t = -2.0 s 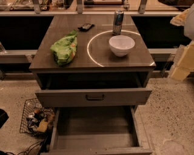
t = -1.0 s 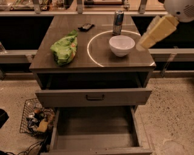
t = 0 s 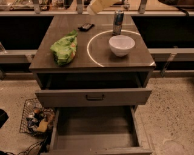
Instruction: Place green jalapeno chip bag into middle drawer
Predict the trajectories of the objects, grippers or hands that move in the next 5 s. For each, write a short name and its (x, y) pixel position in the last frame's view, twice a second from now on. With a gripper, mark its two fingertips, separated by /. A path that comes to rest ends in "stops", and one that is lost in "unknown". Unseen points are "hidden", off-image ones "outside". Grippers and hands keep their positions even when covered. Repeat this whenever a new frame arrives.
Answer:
robot gripper with yellow fingers: (90, 12)/(95, 4) (88, 12)/(92, 4) (75, 18)/(82, 10) (63, 27)/(73, 18) (57, 38)/(69, 29) (54, 47)/(67, 37) (53, 51)/(67, 40) (47, 50)/(72, 39) (47, 50)/(75, 41) (50, 51)/(77, 43) (53, 53)/(79, 46)

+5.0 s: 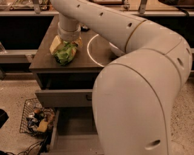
green jalapeno chip bag: (65, 49) (66, 49) (65, 49) (67, 50) (72, 51) (77, 52) (92, 65) (105, 84) (111, 95) (115, 103) (119, 111)
robot gripper with yellow fingers: (53, 53)/(79, 46) (55, 54)/(76, 48) (56, 54)/(73, 49) (58, 54)/(74, 49) (65, 54)/(79, 50) (71, 55)/(83, 50) (85, 71)/(92, 65) (99, 90)/(104, 84) (107, 102)/(111, 95) (110, 110)/(114, 104) (114, 118)/(118, 112)

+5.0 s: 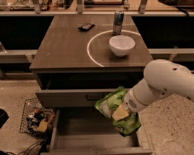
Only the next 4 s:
green jalapeno chip bag: (119, 111) (115, 125) (108, 130) (98, 130) (92, 130) (88, 127) (87, 126) (90, 127) (93, 127)
robot gripper with yellow fingers: (114, 118)/(118, 112) (112, 131)/(115, 125) (104, 135)/(107, 129) (95, 135)/(98, 129) (89, 134)/(90, 128) (85, 130)/(87, 124) (84, 128)/(86, 123) (82, 130)/(85, 123) (79, 132)/(83, 122)

